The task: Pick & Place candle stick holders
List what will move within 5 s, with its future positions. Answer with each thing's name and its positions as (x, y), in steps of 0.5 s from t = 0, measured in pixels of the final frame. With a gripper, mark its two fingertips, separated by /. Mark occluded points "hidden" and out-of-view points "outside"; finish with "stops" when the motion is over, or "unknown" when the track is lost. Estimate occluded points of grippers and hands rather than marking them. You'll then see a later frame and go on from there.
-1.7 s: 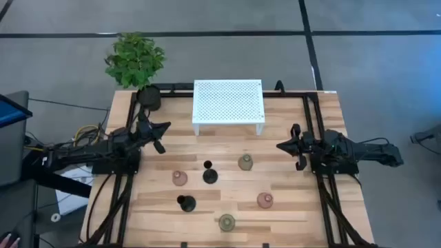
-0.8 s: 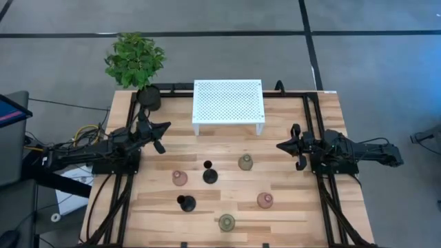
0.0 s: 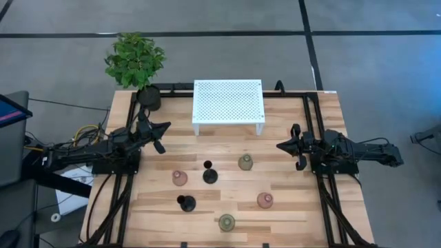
robot's left gripper: (171, 122)/(171, 123) (171, 122)/(171, 123) (171, 122)/(171, 123) (171, 122)/(171, 122) (171, 122)/(171, 122) (170, 126)/(170, 126) (182, 146)/(182, 146) (171, 161)/(171, 161) (168, 166)/(168, 166) (169, 172)/(169, 172) (175, 166)/(175, 167)
robot's right gripper: (276, 145)/(276, 145) (276, 145)/(276, 145) (276, 145)/(276, 145) (276, 144)/(276, 144) (277, 139)/(277, 139) (279, 132)/(279, 132) (280, 130)/(280, 130) (280, 126)/(280, 126) (278, 124)/(278, 124) stops

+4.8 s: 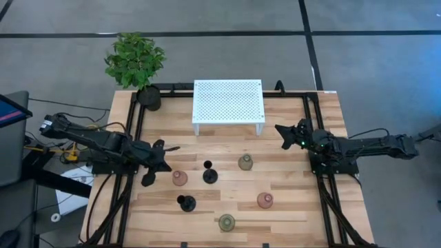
pink glass candle holder: (180, 178) (180, 178) (179, 179) (180, 180) (180, 179) (182, 178) (184, 173) (183, 167) (190, 142) (197, 117) (205, 96)
robot's left gripper: (172, 169)/(172, 169) (179, 165)/(179, 170) (177, 170)/(177, 177) (178, 171)/(178, 177) (178, 173)/(178, 174) (179, 171)/(179, 172) (180, 168)/(180, 169) (179, 162)/(179, 163) (182, 140)/(183, 141) (193, 113)/(193, 113) (204, 89)/(204, 90)

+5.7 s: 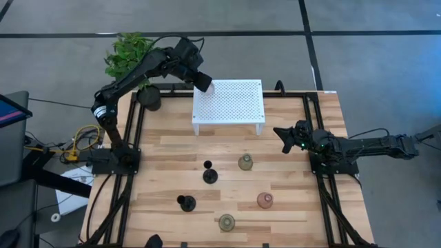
robot's left gripper: (203, 81)/(204, 82) (205, 83)/(206, 84) (203, 79)/(206, 81) (200, 72)/(203, 74) (201, 76)/(202, 77) (194, 84)/(194, 84) (180, 110)/(180, 110) (175, 131)/(175, 131) (177, 144)/(177, 144) (181, 164)/(181, 164) (182, 168)/(182, 168)

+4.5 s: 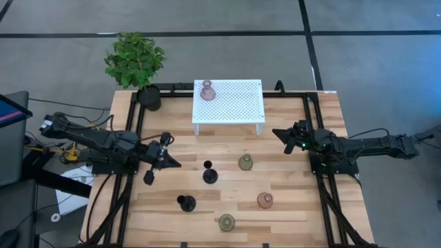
tall black candlestick holder: (209, 173) (209, 173) (209, 173) (209, 173) (209, 173) (209, 173) (209, 173) (209, 173) (209, 172) (209, 170) (211, 157)
robot's left gripper: (181, 165)/(181, 165) (183, 167)/(183, 168) (196, 169)/(196, 169) (200, 170)/(200, 170) (202, 164)/(202, 169) (208, 165)/(207, 176) (210, 165)/(210, 176) (213, 167)/(213, 177) (213, 171)/(213, 172) (213, 169)/(213, 170) (211, 155)/(212, 156)

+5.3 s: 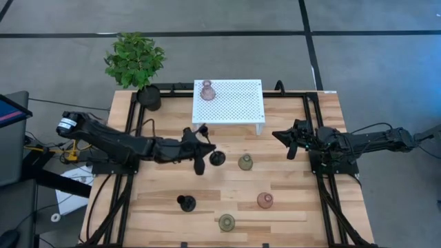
tall black candlestick holder: (212, 147) (214, 125) (218, 103) (223, 92) (228, 82) (228, 75) (229, 78) (230, 80) stops
robot's left gripper: (216, 145)/(216, 146) (217, 122)/(217, 123) (222, 101)/(222, 102) (232, 87)/(233, 87) (232, 77)/(232, 78) (229, 73)/(229, 73) (231, 77)/(231, 77) (232, 79)/(233, 80) (232, 79)/(233, 80) (231, 75)/(234, 78) (230, 73)/(235, 78)

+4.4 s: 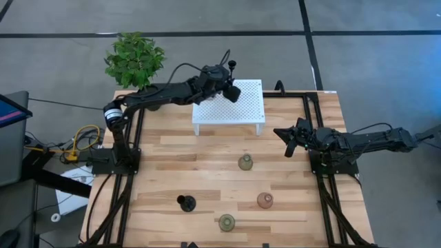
robot's left gripper: (231, 76)/(234, 78) (230, 74)/(236, 79) (231, 82)/(235, 87) (234, 122)/(234, 122) (228, 140)/(228, 140) (222, 143)/(222, 143) (205, 143)/(205, 143) (202, 147)/(202, 147) stops
robot's right gripper: (273, 130)/(273, 130) (273, 130)/(273, 130) (273, 130)/(273, 130) (273, 130)/(273, 130) (273, 130)/(273, 130) (273, 130)/(273, 130) (272, 135)/(272, 135) (273, 147)/(273, 147) (270, 163)/(270, 163) (262, 167)/(262, 165) (253, 167)/(255, 156)

